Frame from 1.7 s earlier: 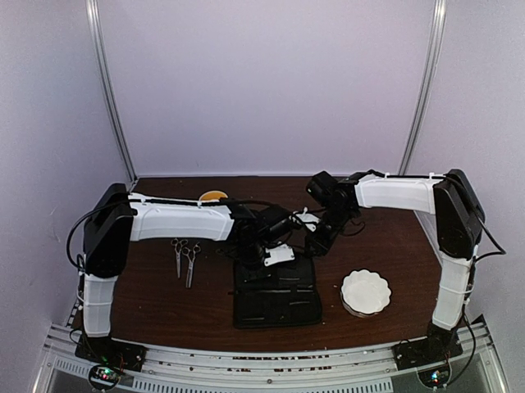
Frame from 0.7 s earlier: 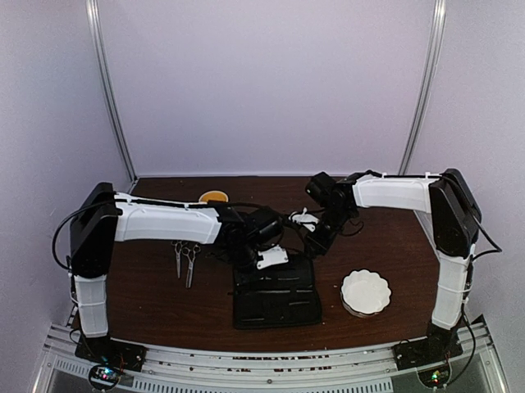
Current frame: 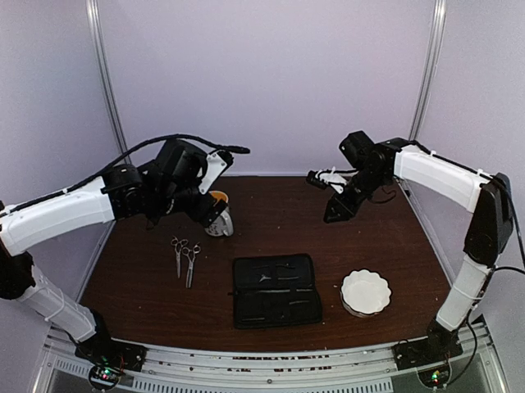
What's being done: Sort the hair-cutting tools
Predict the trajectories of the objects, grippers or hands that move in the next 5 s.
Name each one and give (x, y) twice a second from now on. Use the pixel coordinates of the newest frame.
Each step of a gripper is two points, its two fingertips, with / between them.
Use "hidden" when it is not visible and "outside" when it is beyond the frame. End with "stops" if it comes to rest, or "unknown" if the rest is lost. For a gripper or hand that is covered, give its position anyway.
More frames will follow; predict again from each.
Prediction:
silver thinning shears: (191, 264) (191, 264) (191, 264) (191, 264) (191, 264) (194, 263) (202, 261) (206, 260) (207, 260) (206, 263) (205, 271)
left gripper: (206, 228)/(217, 218) (156, 208)/(164, 201) (156, 231)/(164, 227) (181, 277)/(191, 276) (181, 274)/(192, 271) (187, 275)/(195, 273) (199, 272)/(205, 267) (200, 267)/(206, 263) (195, 262)/(201, 258) (202, 266)/(205, 261) (203, 274)/(204, 269)
right gripper: (323, 221)/(331, 223) (337, 200)/(345, 202) (340, 196)/(348, 199) (338, 202)/(345, 205) (337, 205)/(345, 208) (337, 209)/(345, 212) (338, 212)/(345, 215) (338, 214)/(345, 217) stops

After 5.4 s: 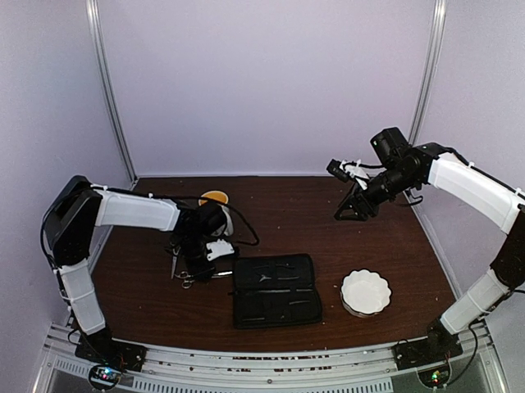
silver thinning shears: (203, 277) (199, 280) (188, 270) (201, 271) (214, 295) (226, 301) (241, 303) (252, 302) (257, 302) stops
left gripper: (203, 281)/(203, 275) (202, 282)/(200, 278) (191, 271)/(190, 266) (203, 274)/(202, 269) (219, 297)/(219, 293) (230, 303)/(230, 298) (245, 304)/(245, 300) (255, 304)/(255, 299) (261, 305)/(260, 298) (245, 304)/(245, 296) (229, 307)/(225, 301)

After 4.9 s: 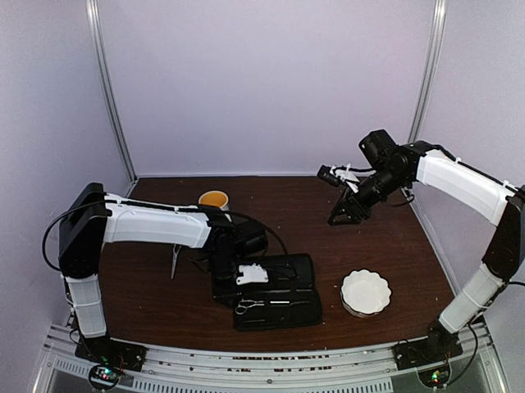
black zippered tool case: (276, 292) (276, 292) (276, 292) (276, 292) (276, 292) (276, 292) (276, 292) (276, 292) (276, 292) (274, 285) (271, 280)
silver thinning shears: (257, 304) (257, 304) (266, 304) (276, 303) (276, 303) (276, 303) (276, 303) (276, 303) (276, 303) (273, 296) (271, 289)
left gripper: (228, 307)/(225, 301) (233, 306)/(230, 300) (243, 305)/(240, 299) (252, 304)/(250, 298) (260, 311)/(257, 305) (261, 310)/(258, 305) (230, 284)/(234, 279) (201, 266)/(207, 263) (181, 270)/(191, 270) (170, 268)/(181, 268) (166, 263)/(176, 262)
right gripper: (327, 223)/(335, 225) (327, 223)/(334, 226) (325, 228)/(332, 231) (326, 228)/(332, 231) (326, 228)/(332, 231) (327, 228)/(334, 231) (329, 236)/(336, 238) (309, 303)/(316, 306) (291, 323)/(297, 326) (281, 319)/(287, 322) (285, 307)/(291, 309)

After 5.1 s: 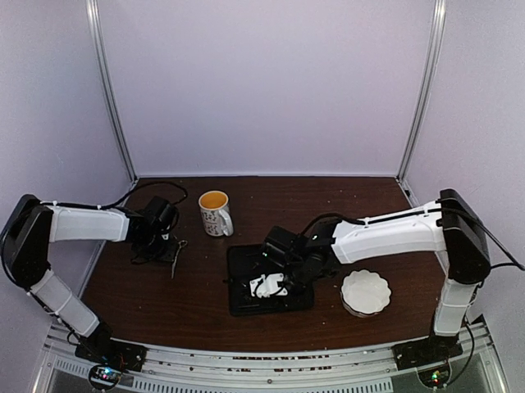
silver pointed scissors: (176, 256) (176, 256) (176, 257) (174, 258) (172, 267) (187, 271) (225, 280) (278, 281) (301, 279) (315, 280) (315, 284)
left gripper: (165, 262)/(175, 261) (171, 251)/(181, 251) (172, 256)/(178, 256) (170, 260)/(176, 260) (168, 270)/(174, 270) (181, 274)/(185, 275) (219, 282)/(223, 284) (271, 281)/(274, 285) (292, 279)/(296, 283) (306, 280)/(309, 285) (307, 283)/(310, 288)
right gripper: (286, 304)/(292, 306) (299, 302)/(305, 305) (301, 300)/(307, 303) (300, 300)/(306, 303) (300, 300)/(306, 303) (304, 292)/(310, 294) (314, 270)/(320, 272) (328, 254)/(334, 257) (338, 238)/(343, 241) (343, 234)/(349, 237) (343, 234)/(349, 238)

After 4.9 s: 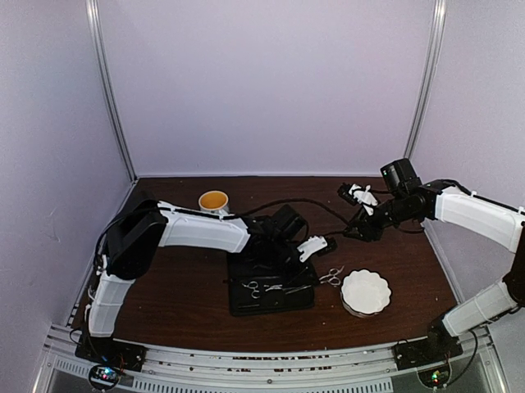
silver pointed scissors: (317, 282) (310, 289) (308, 291) (308, 291) (308, 291) (308, 293) (308, 294) (293, 299) (287, 303) (283, 305) (283, 305)
left gripper: (308, 282)/(312, 286) (302, 288)/(304, 294) (267, 278)/(272, 283) (231, 272)/(237, 270) (225, 266)/(230, 263) (226, 264)/(230, 261) (223, 267)/(228, 264) stops
right gripper: (343, 234)/(349, 237) (343, 235)/(349, 238) (335, 257)/(341, 259) (317, 285)/(324, 287) (311, 293)/(318, 295) (308, 295)/(314, 296) (304, 297)/(311, 298) (294, 301)/(301, 302) (290, 304)/(296, 305) (290, 306)/(296, 308) (302, 302)/(309, 304)

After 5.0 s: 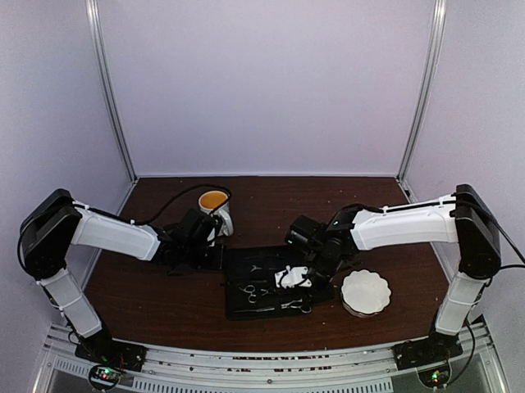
black zippered tool case: (267, 282) (267, 282) (267, 282) (267, 282) (266, 282) (266, 282) (266, 280) (266, 280) (265, 280) (263, 273) (263, 261)
silver thinning shears: (267, 292) (267, 292) (267, 292) (267, 292) (266, 292) (266, 292) (266, 291) (266, 291) (265, 291) (263, 284) (262, 270)
silver pointed scissors: (283, 305) (277, 304) (271, 304) (268, 305) (266, 305) (266, 305) (265, 305) (265, 305) (264, 305) (261, 296) (260, 284)
left gripper: (221, 269)/(226, 267) (221, 269)/(226, 267) (221, 269)/(226, 267) (221, 269)/(226, 267) (220, 269)/(225, 267) (219, 269)/(223, 267) (218, 269)/(222, 266) (217, 269)/(222, 267) (217, 269)/(221, 267) (209, 265)/(214, 260) (193, 248)/(199, 240)
right gripper: (303, 302)/(309, 304) (296, 299)/(302, 301) (289, 298)/(295, 299) (281, 299)/(288, 301) (284, 289)/(290, 291) (285, 253)/(291, 254) (285, 240)/(291, 241) (285, 245)/(291, 246) (287, 249)/(292, 250) (288, 241)/(294, 243) (295, 230)/(301, 233)

